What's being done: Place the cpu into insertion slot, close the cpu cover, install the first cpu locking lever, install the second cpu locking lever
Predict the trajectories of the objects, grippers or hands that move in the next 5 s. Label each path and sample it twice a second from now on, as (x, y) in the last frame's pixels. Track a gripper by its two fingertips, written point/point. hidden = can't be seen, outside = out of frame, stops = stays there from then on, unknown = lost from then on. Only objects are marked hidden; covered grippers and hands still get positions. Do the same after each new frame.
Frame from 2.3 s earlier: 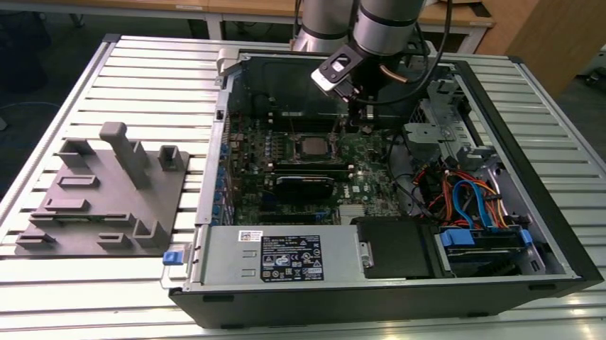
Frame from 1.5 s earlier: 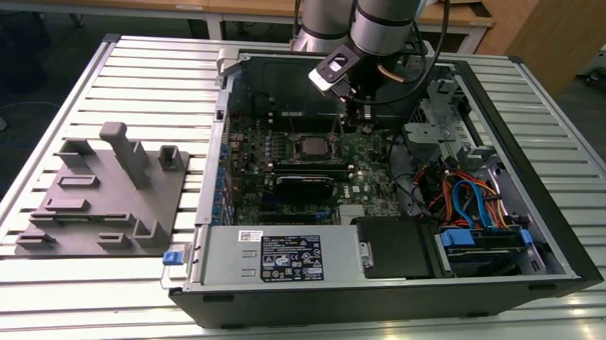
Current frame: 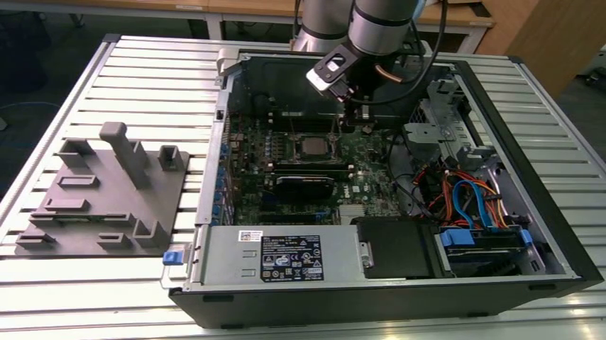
metal cpu socket cover: (331, 131) (321, 137) (316, 142) stops

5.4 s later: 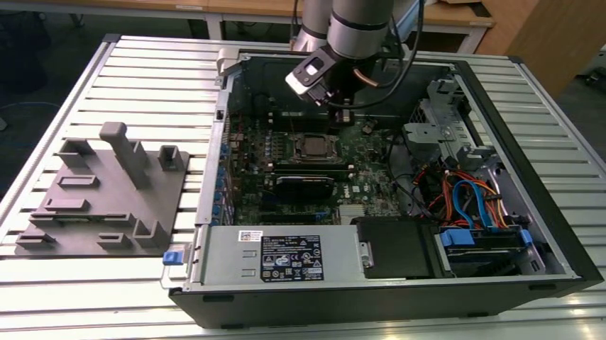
gripper: (331, 141)/(331, 141) (322, 144)/(322, 144) (315, 147)/(315, 147) (311, 149)/(311, 149) (306, 150)/(306, 150) (304, 152)/(304, 152) (304, 154)/(304, 154) (304, 155)/(304, 155) (304, 152)/(304, 152) (306, 151)/(306, 151) (312, 151)/(312, 151)

